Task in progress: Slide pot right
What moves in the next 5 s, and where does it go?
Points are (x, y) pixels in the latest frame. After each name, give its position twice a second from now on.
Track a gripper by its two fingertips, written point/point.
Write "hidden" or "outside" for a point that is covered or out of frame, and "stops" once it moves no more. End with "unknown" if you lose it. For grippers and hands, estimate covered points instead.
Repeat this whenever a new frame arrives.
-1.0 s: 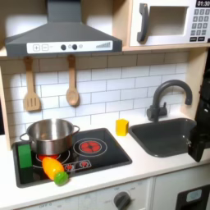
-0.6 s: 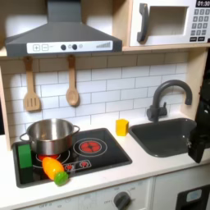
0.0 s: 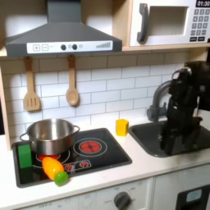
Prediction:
gripper: (167, 151)/(184, 146) (150, 144)/(167, 139) (132, 136)/(147, 130) (114, 130)/(128, 125) (98, 125)/(112, 120) (83, 121)/(98, 116) (71, 119)/(85, 115) (61, 120)/(76, 116) (49, 124)/(65, 121) (47, 126)/(62, 123) (46, 132)/(62, 129)

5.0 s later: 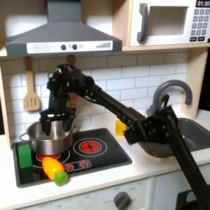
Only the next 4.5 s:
steel pot: (51, 136) (51, 136) (52, 135) (57, 134) (64, 135) (73, 135) (83, 136) (93, 137) (101, 137) (102, 137)
gripper: (46, 132)/(62, 129) (46, 135)/(62, 132) (47, 140)/(63, 137) (52, 141)/(68, 138) (59, 141)/(75, 137) (70, 139)/(85, 136) (80, 138)/(96, 135) (91, 139)/(107, 136) (98, 139)/(114, 137) (101, 131)/(118, 129)

